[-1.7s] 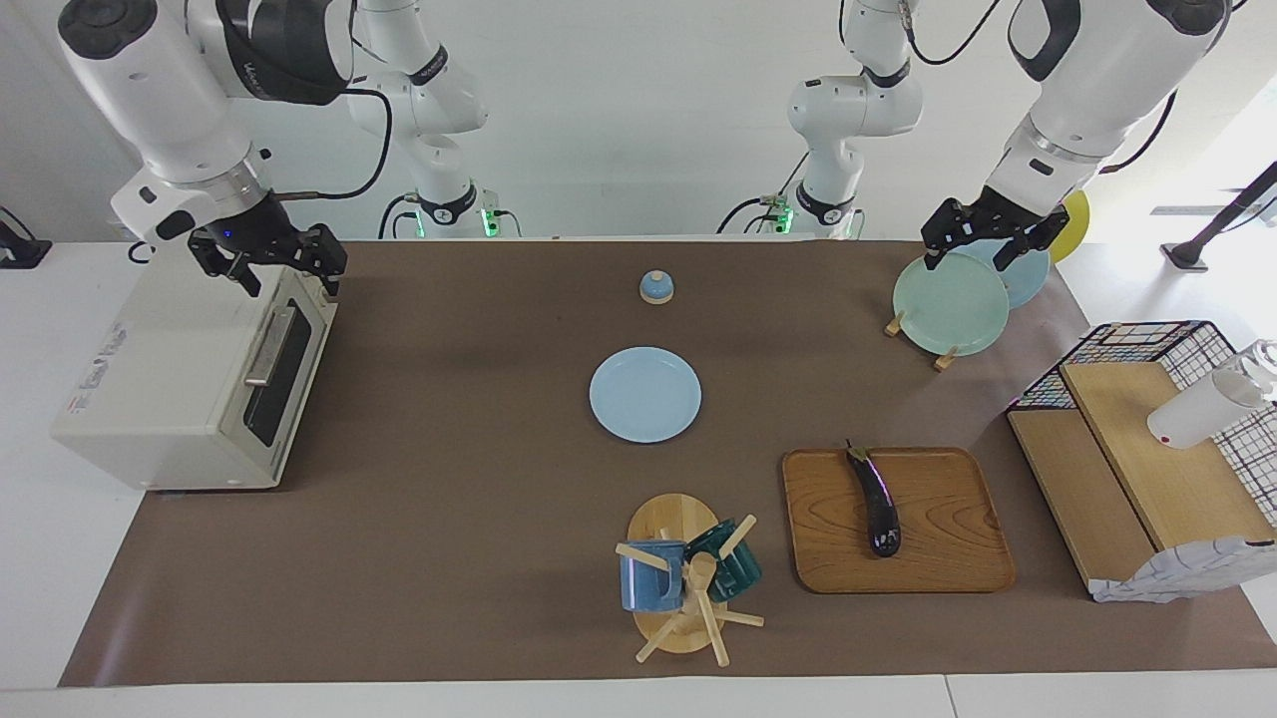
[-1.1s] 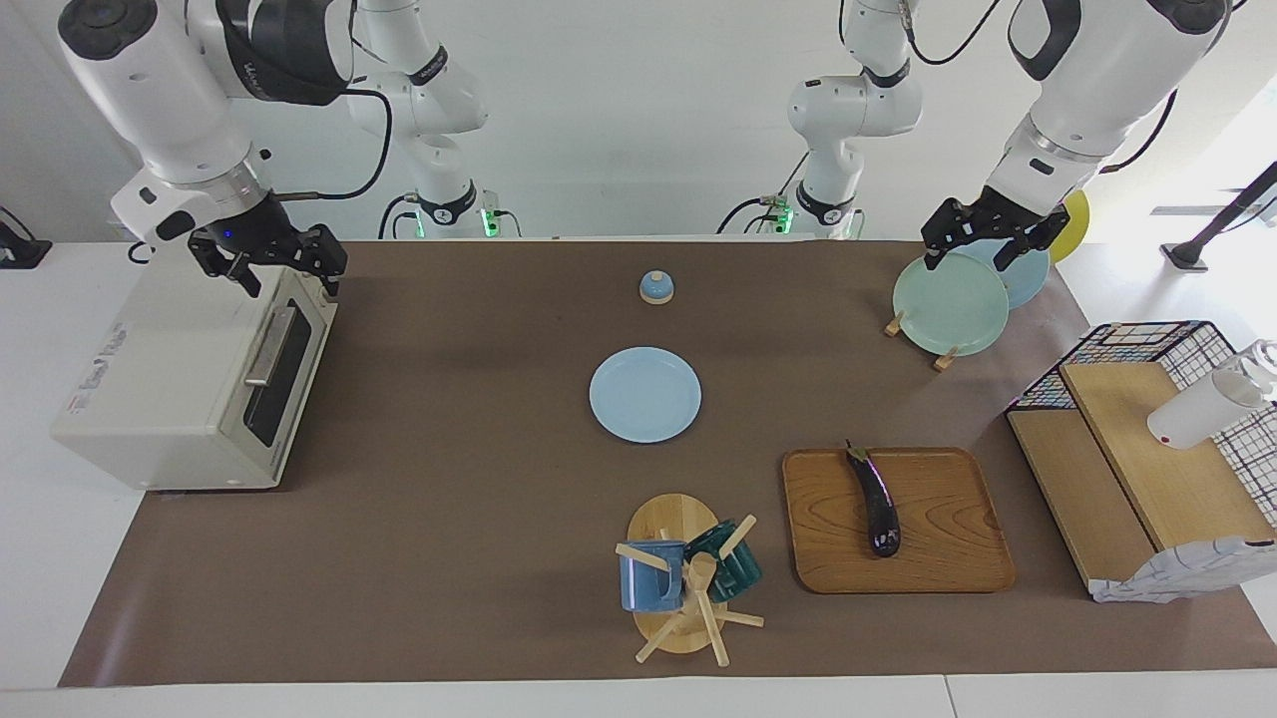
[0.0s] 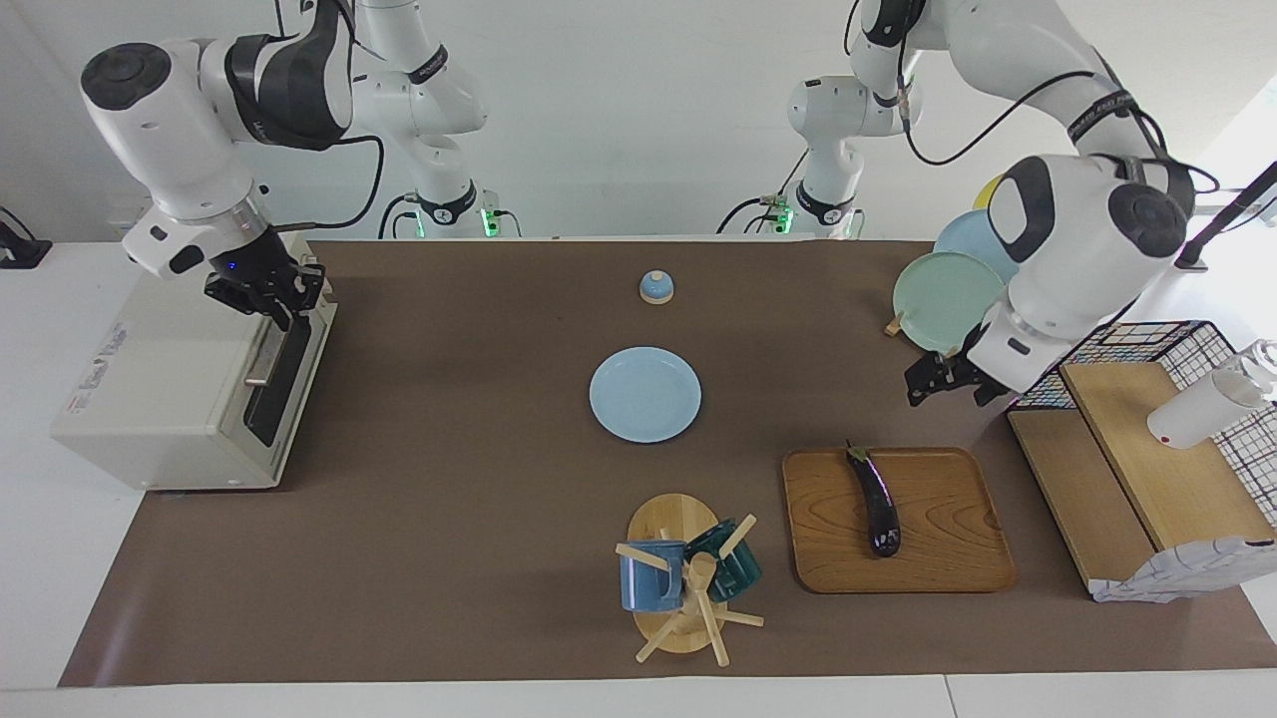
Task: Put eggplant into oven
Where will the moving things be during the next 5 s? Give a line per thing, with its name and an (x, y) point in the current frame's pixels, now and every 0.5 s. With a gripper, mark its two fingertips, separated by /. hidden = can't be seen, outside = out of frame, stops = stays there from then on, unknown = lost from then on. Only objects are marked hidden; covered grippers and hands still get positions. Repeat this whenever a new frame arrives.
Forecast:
purple eggplant: (878, 503) (878, 503) (878, 503) (878, 502) (874, 476) (830, 398) (721, 377) (651, 375) stops
toaster oven door: (283, 373) (283, 373) (285, 374) (304, 382) (333, 396) (346, 401) stops
robot's left gripper: (918, 401)/(979, 400) (875, 506)/(932, 506) (859, 520)/(915, 520) (858, 521)/(902, 521) (874, 506)/(898, 506) (823, 414)/(849, 413) (688, 393)/(712, 393) (637, 391)/(659, 392) (633, 398)/(655, 399) (636, 399)/(686, 399) (732, 394)/(790, 391)
robot's right gripper: (284, 326)/(303, 325) (272, 337)/(272, 337) (273, 338)/(273, 338) (338, 358)/(338, 358) (386, 394)/(386, 394) (400, 408)/(400, 408) (405, 414)/(405, 414) (430, 413)/(430, 413) (448, 410)/(461, 408) (440, 404)/(488, 397) (499, 388)/(558, 381)

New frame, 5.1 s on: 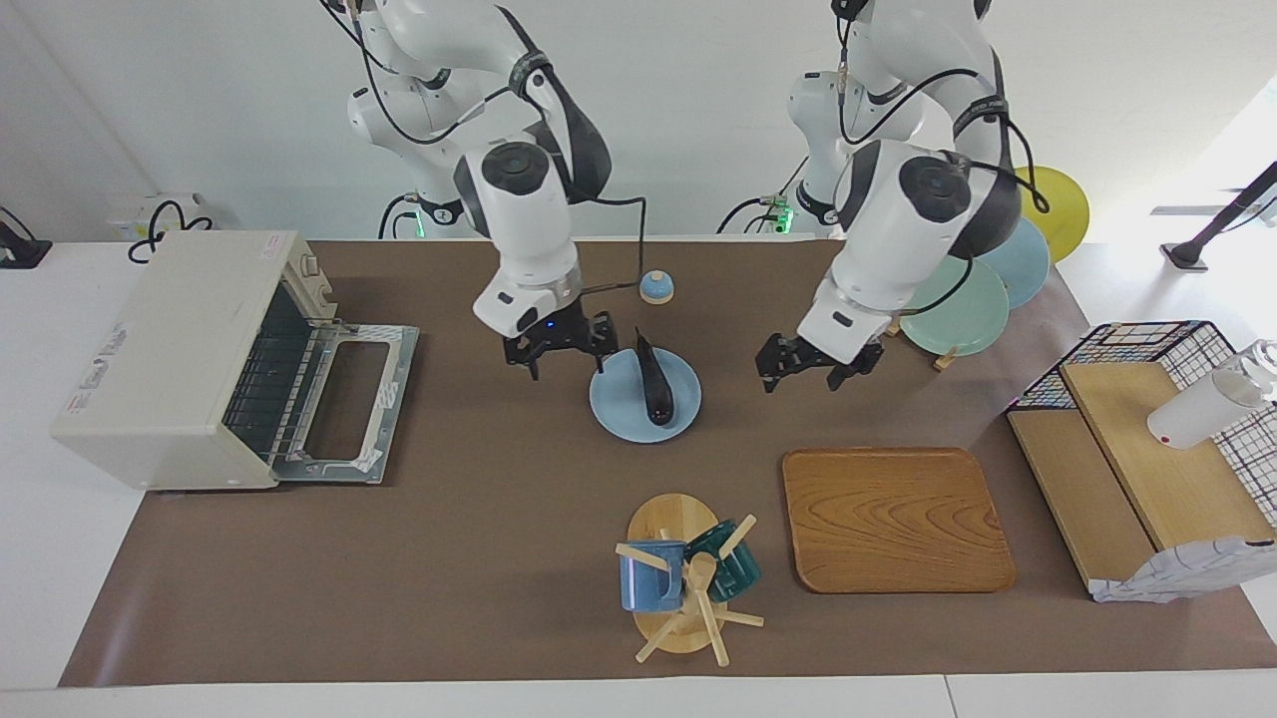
purple eggplant: (652, 381) (653, 381) (655, 381) (657, 381) (651, 379) (600, 379) (470, 393) (350, 380) (279, 371) (262, 373) (298, 356)
light blue plate: (645, 393) (645, 393) (645, 393) (645, 393) (638, 388) (593, 383) (472, 390) (355, 377) (285, 370) (270, 373) (280, 369)
robot's left gripper: (771, 390)/(830, 388) (895, 348)/(958, 347) (895, 304)/(958, 303) stops
robot's right gripper: (539, 377)/(598, 371) (674, 363)/(729, 361) (690, 381)/(715, 380) (688, 384)/(702, 383) (690, 381)/(693, 380) (664, 368)/(666, 368) (525, 392)/(526, 392) (429, 357)/(431, 357) (340, 362)/(342, 362) (324, 367)/(326, 367) (328, 363)/(341, 363)

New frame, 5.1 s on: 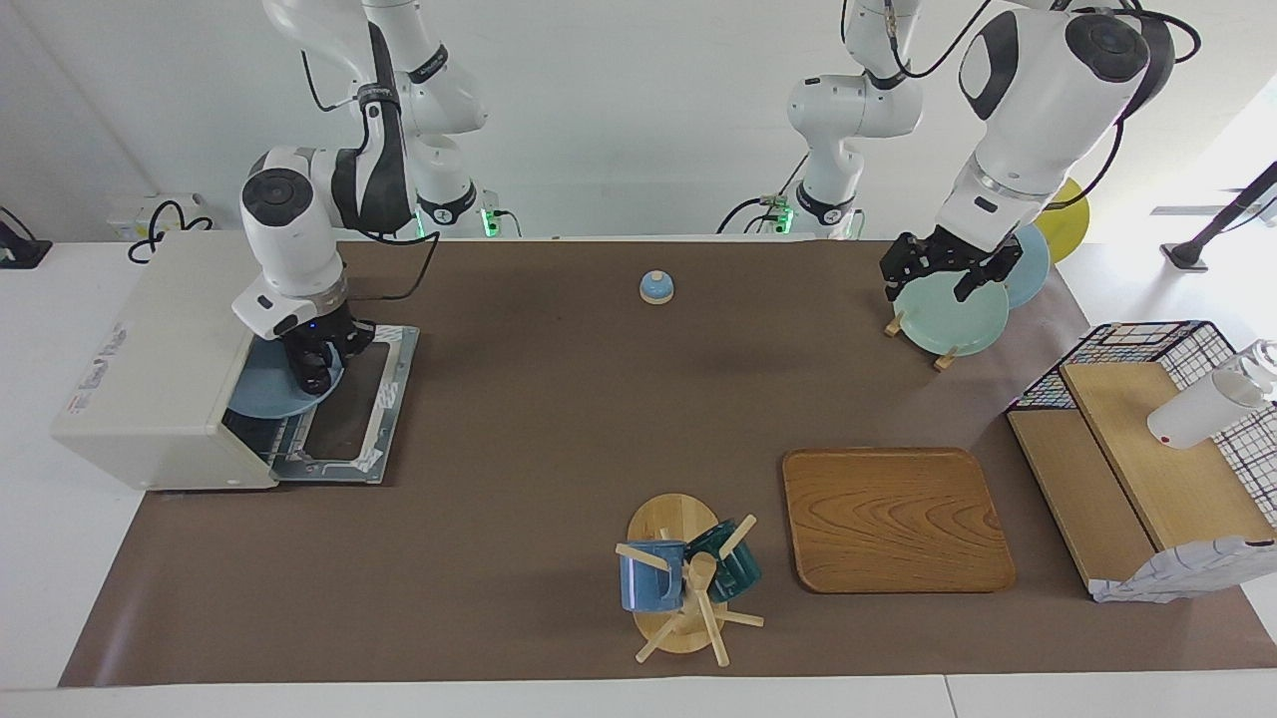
purple eggplant: (303, 353) (303, 353) (303, 353) (303, 353) (303, 353) (294, 350) (267, 353) hidden hidden hidden hidden
light blue plate: (281, 369) (285, 369) (285, 369) (285, 369) (285, 369) (277, 365) (250, 364) (237, 366) stops
toaster oven door: (349, 403) (349, 403) (349, 403) (349, 403) (349, 403) (342, 398) (307, 383) (287, 375) stops
robot's right gripper: (329, 363)/(343, 363) (382, 372)/(387, 372) (431, 411)/(432, 411) (423, 410)/(423, 410) (405, 411)/(406, 411) (401, 405)/(402, 405) (336, 367)/(337, 367) (298, 356)/(300, 356) (275, 340)/(277, 340) (292, 308)/(307, 306) (296, 314)/(337, 307)

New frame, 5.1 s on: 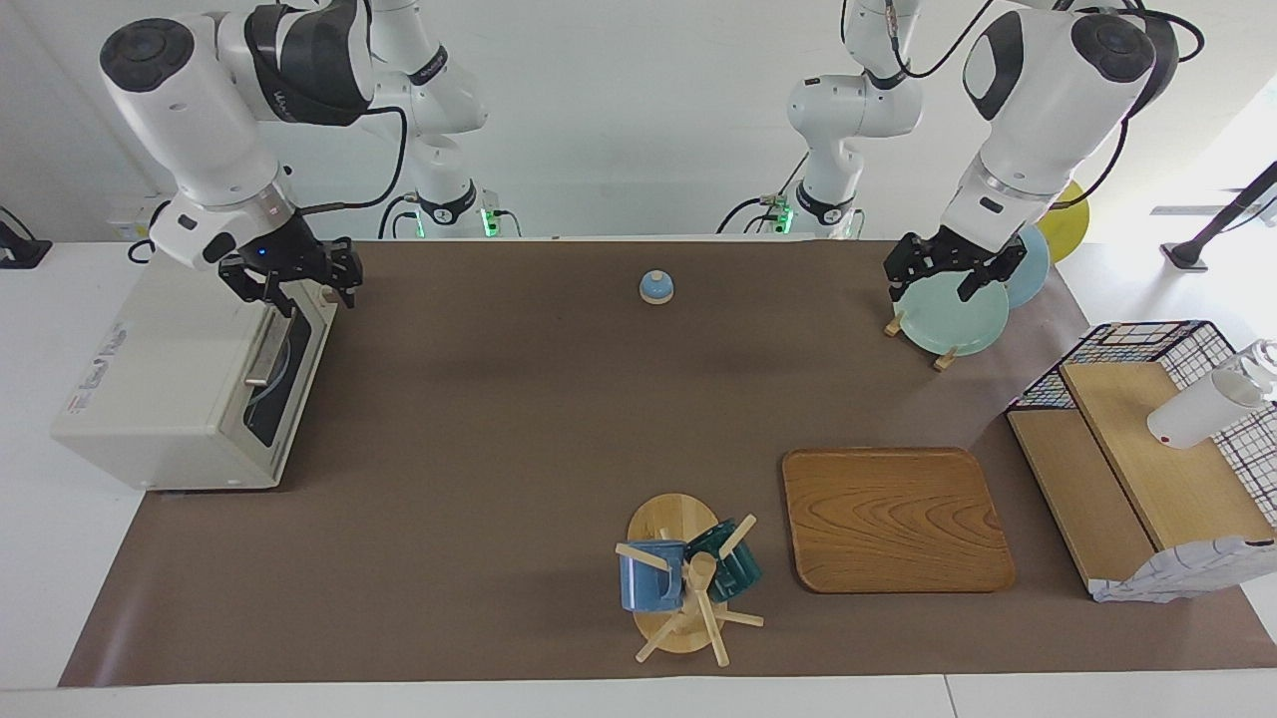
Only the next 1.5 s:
robot's right gripper: (290, 312)/(346, 303) (273, 300)/(348, 292) (268, 303)/(342, 297) (255, 298)/(328, 292)

